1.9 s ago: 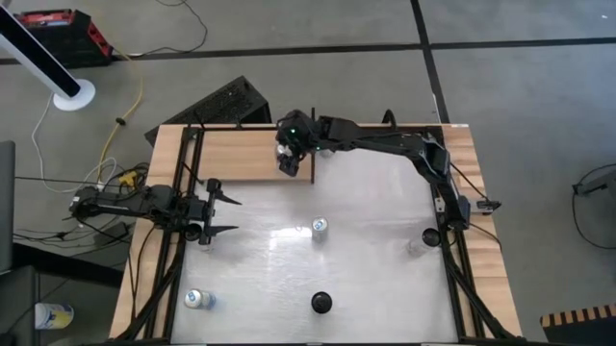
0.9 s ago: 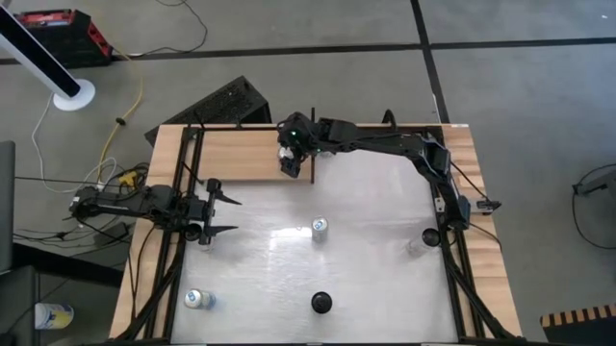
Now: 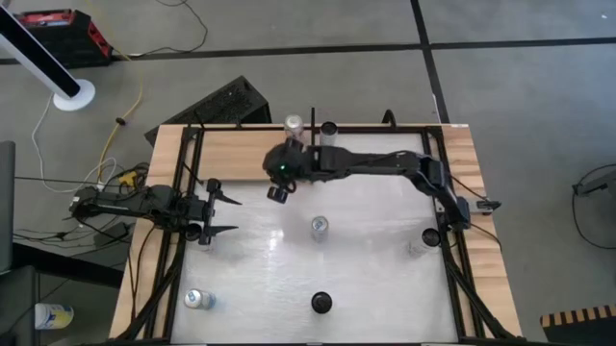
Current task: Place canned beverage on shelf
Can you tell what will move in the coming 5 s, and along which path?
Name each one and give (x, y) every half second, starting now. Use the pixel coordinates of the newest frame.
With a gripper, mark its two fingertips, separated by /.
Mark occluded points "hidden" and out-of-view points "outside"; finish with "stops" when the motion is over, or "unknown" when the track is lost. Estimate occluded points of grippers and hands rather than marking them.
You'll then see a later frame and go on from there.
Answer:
robot's left gripper: (241, 205)/(238, 227) (241, 206)/(238, 227) (241, 206)/(238, 227) (241, 206)/(238, 227) (241, 206)/(238, 228) (238, 189)/(240, 211) (235, 178)/(239, 198) (235, 180)/(239, 199) (237, 182)/(240, 201) stops
robot's right gripper: (270, 171)/(272, 165) (282, 164)/(282, 164) (296, 159)/(296, 159) (294, 162)/(294, 162) (316, 160)/(317, 159) (347, 163)/(347, 163) (356, 167)/(357, 166) (356, 172)/(357, 171) (341, 188)/(342, 187) (333, 221)/(332, 209) (317, 233)/(316, 208)

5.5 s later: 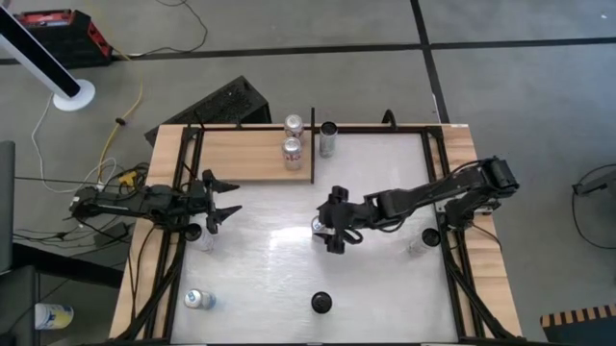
robot's left gripper: (239, 187)/(242, 206) (240, 188)/(242, 207) (240, 188)/(242, 207) (240, 187)/(242, 206) (240, 187)/(242, 206) (240, 187)/(242, 206) (239, 185)/(241, 204) (253, 184)/(255, 205) (297, 198)/(292, 219) (318, 208)/(312, 227) (322, 208)/(316, 227)
robot's right gripper: (315, 233)/(318, 209) (311, 237)/(314, 214) (313, 233)/(314, 217) (301, 236)/(296, 219) (307, 232)/(302, 216) (307, 234)/(301, 214) (309, 232)/(303, 210) (337, 212)/(336, 189) (343, 215)/(342, 193) (338, 211)/(340, 189) (334, 210)/(337, 188)

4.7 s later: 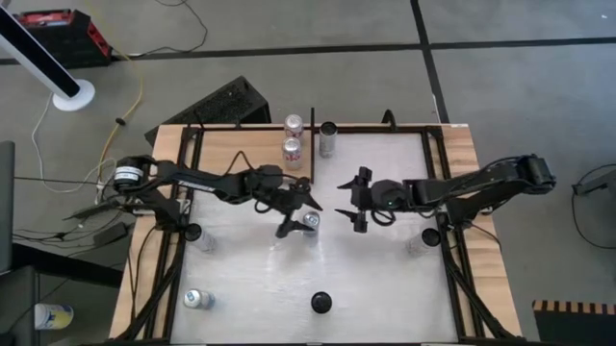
slim silver and blue can: (311, 225) (311, 225) (311, 225) (311, 225) (311, 225) (307, 221) (287, 193) (269, 159) (263, 132) stops
robot's left gripper: (322, 210)/(315, 228) (322, 206)/(316, 227) (320, 207)/(315, 231) (320, 209)/(315, 233) (320, 213)/(316, 228) (318, 213)/(314, 227) (290, 179)/(289, 195) (270, 144)/(271, 157) (267, 115)/(270, 126) stops

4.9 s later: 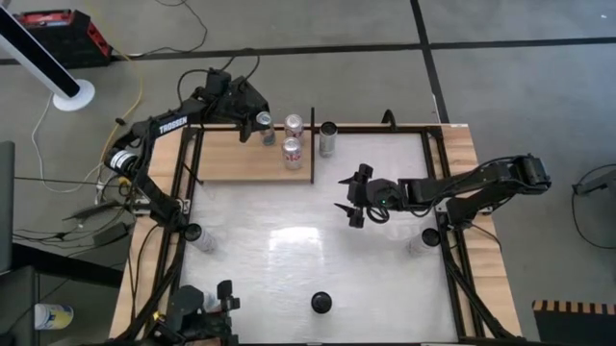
robot's left gripper: (270, 114)/(271, 125) (270, 114)/(272, 127) (273, 115)/(274, 129) (268, 104)/(270, 120) (272, 124)/(270, 142) (245, 193)/(238, 211) (232, 259)/(222, 280) (225, 293)/(217, 314) (205, 287)/(197, 309) stops

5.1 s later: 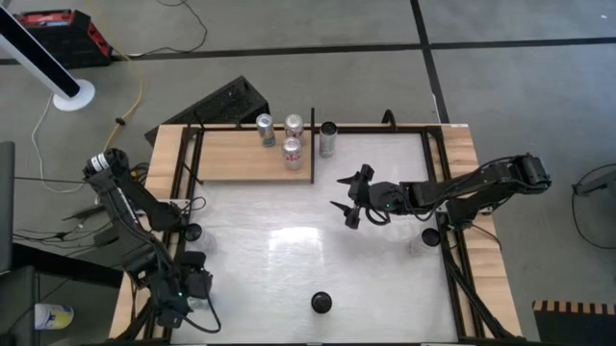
slim silver and blue can: (199, 299) (199, 299) (199, 299) (199, 299) (199, 299) (213, 286) (227, 274) (243, 250) (258, 190) (259, 165) (260, 165)
robot's left gripper: (202, 289)/(193, 312) (201, 288)/(193, 310) (202, 288)/(193, 310) (200, 288)/(191, 310) (197, 292)/(190, 308) (200, 290)/(192, 307) (222, 279)/(214, 295) (245, 238)/(235, 253) (255, 173)/(248, 187) (258, 157)/(253, 170) (259, 157)/(253, 170)

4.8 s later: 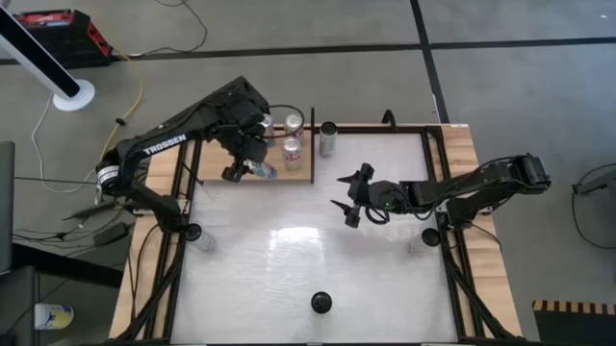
slim silver and blue can: (260, 168) (261, 161) (262, 155) (262, 152) (262, 154) stops
robot's left gripper: (260, 158)/(254, 172) (259, 153)/(253, 167) (260, 146)/(255, 159) (263, 140)/(259, 154) (258, 148)/(253, 162) (255, 148)/(250, 161) (258, 146)/(253, 159) (261, 149)/(256, 161) (261, 147)/(256, 162) (263, 144)/(257, 158) (264, 137)/(259, 152)

